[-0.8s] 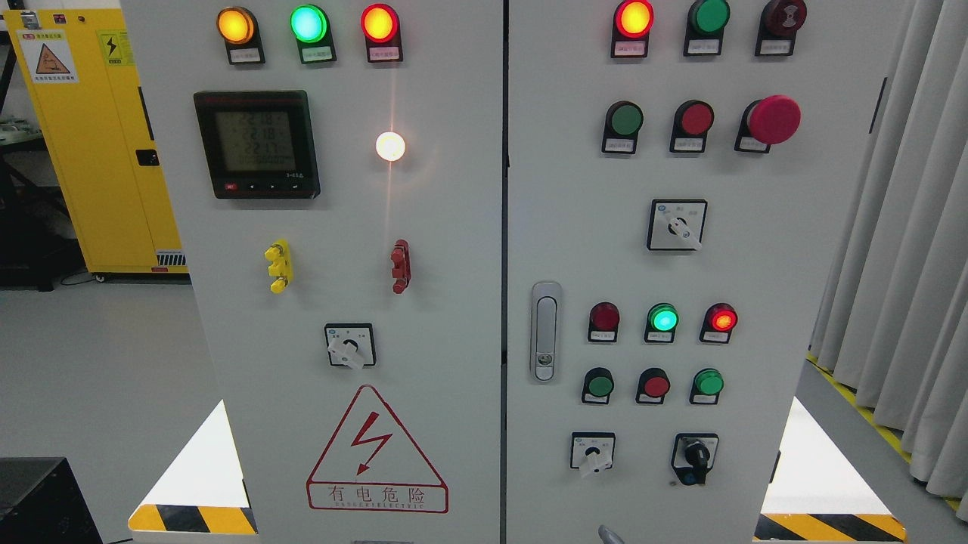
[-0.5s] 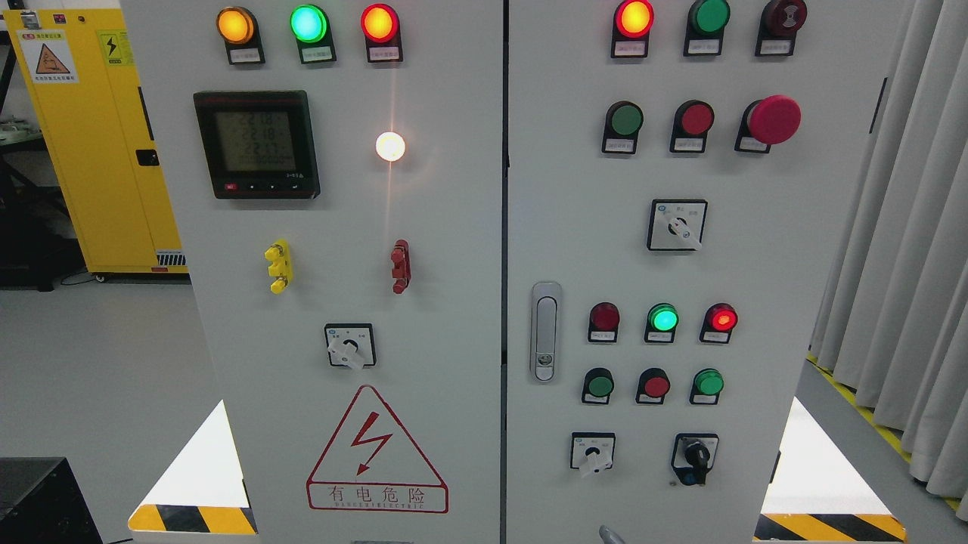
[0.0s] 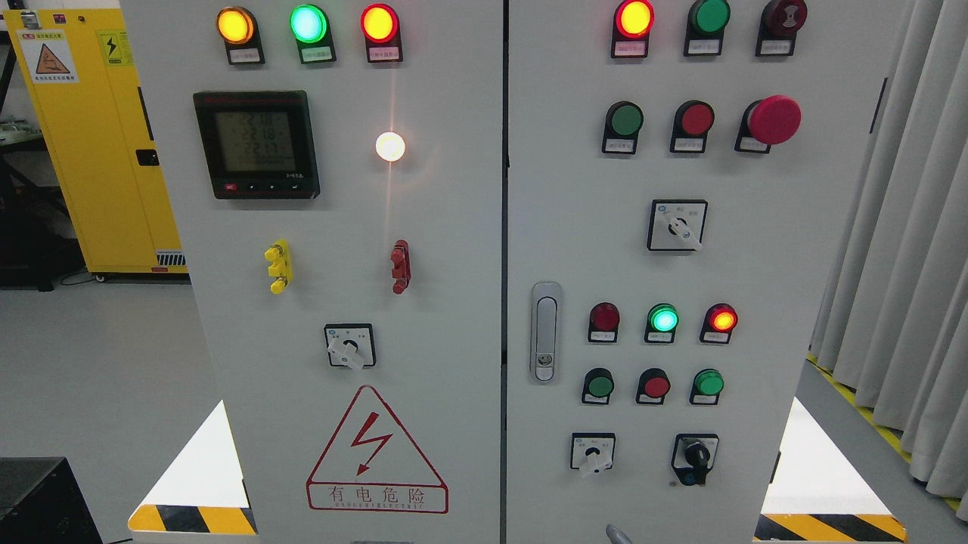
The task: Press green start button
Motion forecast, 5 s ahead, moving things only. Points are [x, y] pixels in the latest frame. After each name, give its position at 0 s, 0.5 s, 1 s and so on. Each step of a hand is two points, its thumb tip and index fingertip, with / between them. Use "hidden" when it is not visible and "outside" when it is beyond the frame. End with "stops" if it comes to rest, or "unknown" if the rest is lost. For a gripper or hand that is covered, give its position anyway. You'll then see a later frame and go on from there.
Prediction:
robot hand: [611, 542]/[610, 527] [600, 542]/[597, 529] [584, 542]/[580, 530] [591, 542]/[589, 502] [613, 517]/[613, 447] [614, 483]/[613, 408] [602, 466]/[598, 395] [594, 463]/[588, 392] [595, 462]/[589, 391] [602, 460]/[597, 391] [610, 458]/[607, 390]

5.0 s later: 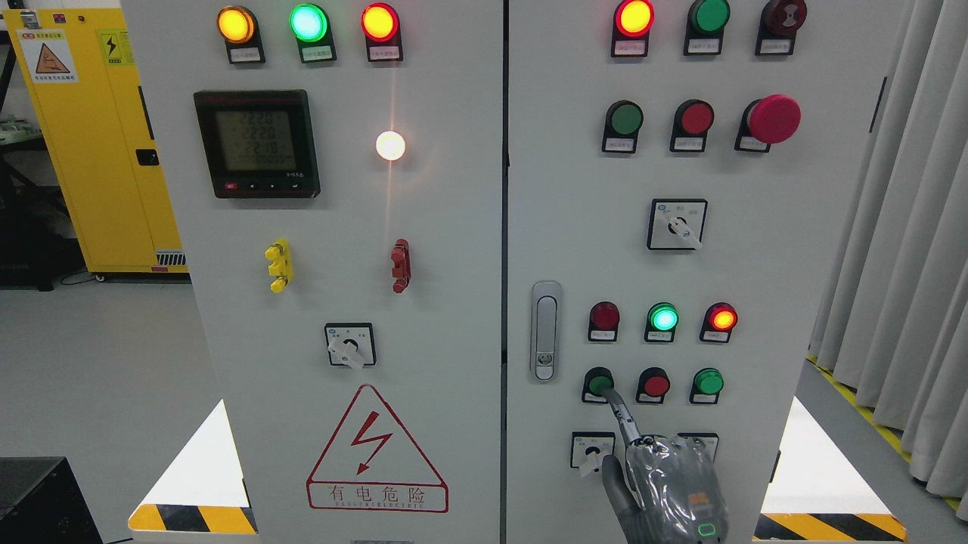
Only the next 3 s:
robot hand: [610, 458]/[607, 390] [611, 455]/[610, 388] [603, 453]/[600, 385] [602, 453]/[597, 385] [604, 454]/[602, 385] [598, 460]/[601, 391] [591, 477]/[604, 406]

